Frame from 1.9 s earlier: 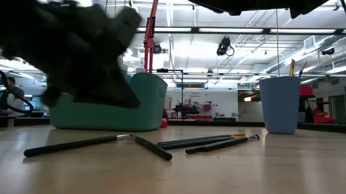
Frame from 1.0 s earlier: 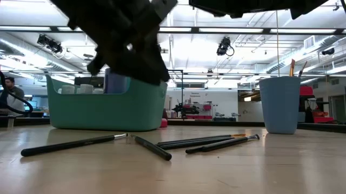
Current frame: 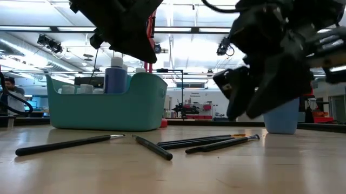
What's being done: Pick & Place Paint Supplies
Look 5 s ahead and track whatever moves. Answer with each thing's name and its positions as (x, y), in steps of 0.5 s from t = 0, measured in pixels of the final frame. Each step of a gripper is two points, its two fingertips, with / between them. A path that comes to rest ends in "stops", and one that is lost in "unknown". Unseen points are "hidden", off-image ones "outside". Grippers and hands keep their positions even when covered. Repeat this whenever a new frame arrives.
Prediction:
black paintbrush with dark bristles: (230, 143) (230, 144) (230, 146) (229, 147) (233, 146) (247, 130) (269, 74) (279, 56) (286, 69) (285, 97) (286, 100)
robot's left gripper: (155, 61)/(157, 61) (160, 59)/(162, 58) (162, 57)/(164, 57) (162, 57)/(164, 57) (162, 57)/(164, 57) (163, 57)/(164, 56) (163, 57)/(164, 56) (163, 57)/(164, 57) (164, 63)/(166, 63) (193, 32)/(195, 30) (195, 30)/(197, 28)
robot's right gripper: (246, 115)/(228, 116) (250, 146)/(235, 142) (255, 150)/(250, 149) (249, 164)/(231, 156) (246, 169)/(243, 168) (248, 128)/(246, 127) (271, 70)/(269, 70) (286, 53)/(285, 53) (289, 67)/(288, 67) (280, 73)/(272, 70) (253, 30)/(243, 29)

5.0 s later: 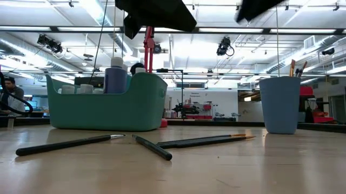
thin black orange-tipped paintbrush: (215, 141) (215, 141) (215, 141) (221, 141) (225, 140) (229, 138) (232, 137) (231, 136) (230, 136) (229, 136) (241, 83)
thin black orange-tipped paintbrush: (204, 142) (204, 142) (204, 142) (203, 143) (205, 143) (208, 142) (211, 142) stops
thin black orange-tipped paintbrush: (201, 141) (201, 141) (201, 141) (180, 141) (169, 141) (164, 140) (159, 140) stops
thin black orange-tipped paintbrush: (201, 139) (201, 139) (201, 139) (165, 137) (150, 136) (148, 136) stops
robot's right gripper: (248, 24)/(238, 24) (260, 27)/(236, 32) (254, 130)/(229, 125) (241, 140)/(222, 134) (216, 107)/(202, 108) (197, 117)/(199, 116) (196, 145)/(199, 141) (203, 148)/(203, 147) (199, 151)/(199, 149) (197, 149)/(198, 149) (196, 89)/(196, 90)

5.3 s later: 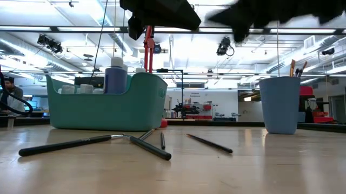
thin black orange-tipped paintbrush: (244, 26) (267, 41) (267, 33) (266, 25) (277, 13) (277, 13) (274, 12) (269, 8) (267, 10) (266, 17) (261, 32)
thin black orange-tipped paintbrush: (210, 143) (203, 144) stops
robot's left gripper: (200, 29)/(201, 27) (200, 28)/(202, 25) (207, 15)/(209, 13) (217, 4)/(218, 2) outside outside outside outside outside outside outside
robot's right gripper: (206, 23)/(206, 23) (243, 27)/(243, 27) (238, 38)/(238, 38) outside outside outside outside outside outside outside outside/(238, 3)

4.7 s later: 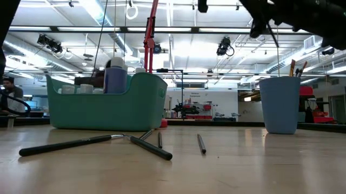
thin black orange-tipped paintbrush: (265, 19) (258, 40) (256, 41) (253, 40) (257, 45) (261, 65) (261, 79) (269, 93) (272, 99) stops
robot's left gripper: outside outside outside (250, 3)/outside (241, 8)/(248, 0) (243, 7)/outside (244, 6)/outside (243, 6)/outside (244, 13)/(253, 3) (223, 43)/(234, 32) (145, 83)/(158, 75)
robot's right gripper: outside (242, 2)/(239, 7) (240, 10)/(239, 11) (239, 12)/(238, 12) (245, 27)/(245, 28) (247, 51)/(247, 51) (244, 67)/(244, 67) (240, 55)/(241, 57) outside/(243, 6) outside outside

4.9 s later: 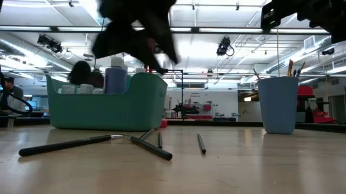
long thick black paintbrush: (72, 144) (72, 144) (46, 143) (20, 141) (11, 142) hidden hidden hidden hidden hidden hidden
robot's left gripper: (169, 74)/(181, 65) (106, 126)/(120, 123) (111, 128)/(118, 128) (82, 111)/(82, 113) (64, 59)/(56, 55) (34, 128)/(17, 125) (16, 141)/(3, 140) outside outside outside outside

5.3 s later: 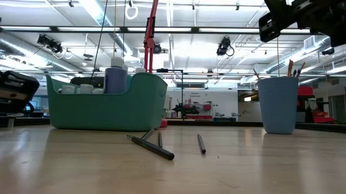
long thick black paintbrush: hidden hidden hidden (14, 149) (62, 141) (83, 138) (99, 125) (150, 75) (177, 33) (184, 26) (192, 24)
thick black fine-tip paintbrush: (151, 147) (151, 147) (151, 147) (151, 147) (151, 147) (153, 147) (151, 147) (141, 148) (141, 148) (139, 148) (144, 148)
thin black orange-tipped paintbrush: (146, 135) (146, 135) (146, 135) (146, 135) (146, 135) (147, 135) (151, 135) (158, 136) stops
robot's left gripper: outside outside outside (28, 167)/(18, 169) (105, 148)/(102, 150) (111, 149)/(108, 150) (116, 139)/(116, 139) (186, 82)/(186, 83) (215, 29)/(214, 29) (212, 32)/(211, 33) (219, 30)/(219, 31)
robot's right gripper: outside outside outside outside outside outside outside (243, 31)/(231, 41) (229, 45)/(216, 58) (228, 24)/(214, 43) (226, 23)/(216, 37)

